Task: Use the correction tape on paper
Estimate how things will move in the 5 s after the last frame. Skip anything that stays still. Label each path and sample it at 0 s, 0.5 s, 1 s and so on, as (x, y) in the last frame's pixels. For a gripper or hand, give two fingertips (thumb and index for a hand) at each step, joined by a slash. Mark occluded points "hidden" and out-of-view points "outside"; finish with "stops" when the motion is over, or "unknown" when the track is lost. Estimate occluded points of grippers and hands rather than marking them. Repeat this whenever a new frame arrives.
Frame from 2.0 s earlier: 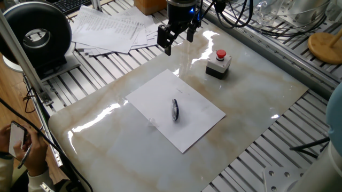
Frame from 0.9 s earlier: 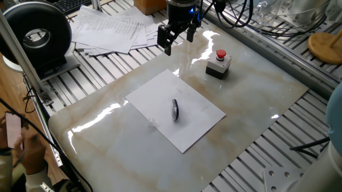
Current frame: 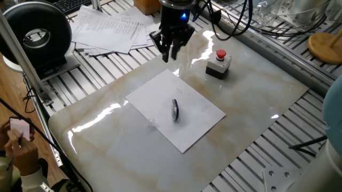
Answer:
black smartphone: (20, 131) (3, 127) (4, 129) (11, 127) (16, 130) (19, 137) (19, 139) (7, 127) (12, 126) (14, 126) (15, 126)
black and silver pen: (15, 151) (18, 146) (17, 146) (19, 148) (21, 150) (23, 151) (25, 150) (24, 145) (25, 143) stops
hand on the left: (11, 122)/(19, 118) outside outside (6, 121)/(14, 114) (8, 123)/(15, 118) (11, 127)/(18, 125) (11, 128)/(18, 127) (1, 115)/(7, 113) (3, 119)/(11, 115) (6, 119)/(13, 115) (7, 118)/(14, 115)
hand on the right: (9, 132)/(14, 129) (12, 124)/(15, 117) (14, 126)/(16, 118) (19, 135)/(23, 121) (20, 137)/(28, 125) (17, 136)/(32, 130) (15, 137)/(33, 133) (12, 143)/(19, 126) (10, 143)/(24, 124) (12, 142)/(27, 123) (13, 141)/(28, 123)
gripper: (168, 59)/(168, 59) (164, 58)/(165, 58) (162, 51)/(162, 51) (159, 60)/(159, 60) (165, 68)/(165, 68) (168, 60)/(169, 60) (170, 56)/(170, 56) (167, 53)/(168, 53) (161, 71)/(173, 66) (161, 81)/(172, 76) (170, 83)/(170, 82)

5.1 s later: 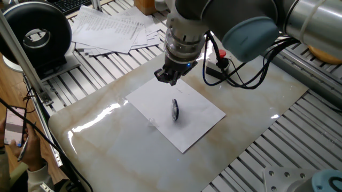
correction tape dispenser: (175, 110) (175, 110) (175, 110) (175, 110) (175, 110) (175, 110) (175, 110) (175, 110) (175, 110) (178, 117) (185, 135)
black smartphone: (15, 126) (14, 127) (15, 127) (14, 127) (14, 129) (15, 135) (13, 132) (11, 130) hidden (30, 113) (65, 109)
black and silver pen: (27, 142) (25, 143) (26, 142) (26, 143) (26, 144) (26, 149) (26, 149) (24, 147) hidden (172, 143) (181, 156)
hand on the left: (7, 118)/(14, 115) (5, 119)/(13, 115) (6, 120)/(14, 115) (6, 120)/(13, 116) (6, 121)/(14, 117) (7, 127)/(15, 124) (6, 125)/(14, 121) (3, 119)/(10, 121) (4, 112)/(13, 116) (22, 104)/(35, 104) (62, 96)/(73, 100)
hand on the right: (13, 141)/(28, 123) (13, 141)/(27, 124) (12, 138)/(28, 124) (13, 140)/(27, 124) (13, 140)/(27, 126) (15, 138)/(29, 129) (19, 144)/(27, 128) (28, 147)/(38, 131) (91, 139)/(109, 130) (167, 128)/(185, 127) (179, 141)/(192, 138)
gripper: (171, 83)/(171, 83) (166, 77)/(167, 77) (161, 83)/(174, 79) (162, 92)/(175, 89) (165, 96)/(178, 92) (168, 98)/(181, 95) (167, 100)/(180, 97) (166, 103)/(179, 100) (165, 104)/(178, 101) stops

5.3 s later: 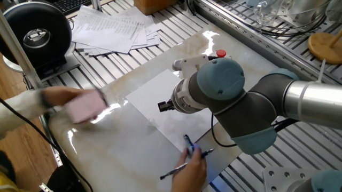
correction tape dispenser: (189, 145) (197, 133) hidden hidden hidden (188, 92) stops
black smartphone: (86, 106) (119, 83) (130, 79) stops
black and silver pen: (187, 164) (193, 148) (193, 113) (192, 108) (192, 102) (190, 100) (189, 101) (190, 102) stops
hand on the left: (86, 91)/(96, 98) (118, 69)/(130, 78) (128, 66)/(140, 76) stops
hand on the right: (185, 149)/(196, 145) (193, 137)/(204, 132) (191, 113)/(201, 105) (189, 108)/(199, 99) (186, 104)/(196, 94) (181, 97)/(194, 88) stops
gripper: (167, 106)/(179, 103) (168, 107)/(180, 104) (170, 108)/(182, 104) (172, 107)/(183, 103) (173, 106)/(184, 102) (174, 99)/(184, 94) (182, 95)/(192, 90) (187, 94)/(196, 88) stops

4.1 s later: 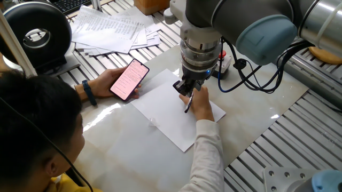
hand on the right: (180, 95)/(193, 87) (180, 95)/(194, 88) (181, 95)/(195, 88) (181, 96)/(196, 88) (182, 96)/(197, 87) (180, 95)/(194, 89) (180, 97)/(194, 89) (182, 97)/(196, 88) (185, 98)/(198, 87) (187, 99)/(199, 87) (183, 98)/(197, 88)

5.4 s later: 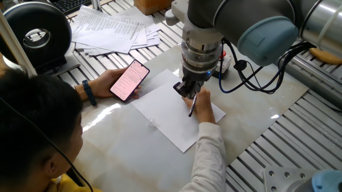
hand on the right: (182, 98)/(197, 88) (184, 98)/(198, 88) (187, 99)/(200, 87) (183, 98)/(197, 88) (183, 98)/(197, 88) (183, 98)/(197, 88) (183, 98)/(197, 88) (184, 98)/(197, 88) (187, 99)/(199, 87) stops

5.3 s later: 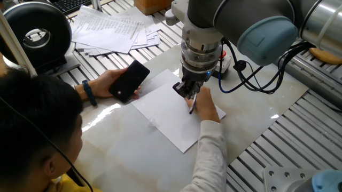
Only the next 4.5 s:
correction tape dispenser: (191, 93) (191, 93) (196, 90) (199, 89) (196, 91) (189, 94) (189, 97) (190, 100) (192, 99) (193, 97)
black and silver pen: (194, 101) (194, 100) (203, 98) (207, 95) (203, 97) (196, 101) (202, 99) (208, 97) (208, 98) (212, 105)
hand on the right: (185, 99)/(198, 87) (187, 100)/(199, 87) (192, 95)/(203, 84) (194, 92)/(206, 83) (189, 94)/(202, 85) (180, 99)/(197, 88) (184, 101)/(200, 88) (187, 103)/(202, 87) (188, 108)/(202, 95) (200, 116)/(208, 103)
gripper: (186, 97)/(196, 91) (186, 97)/(195, 91) (186, 97)/(195, 91) (186, 97)/(195, 91) (187, 97)/(196, 91) (187, 98)/(196, 92) (187, 99)/(196, 93) (189, 99)/(197, 93) (191, 98)/(196, 94) (194, 96)/(194, 96)

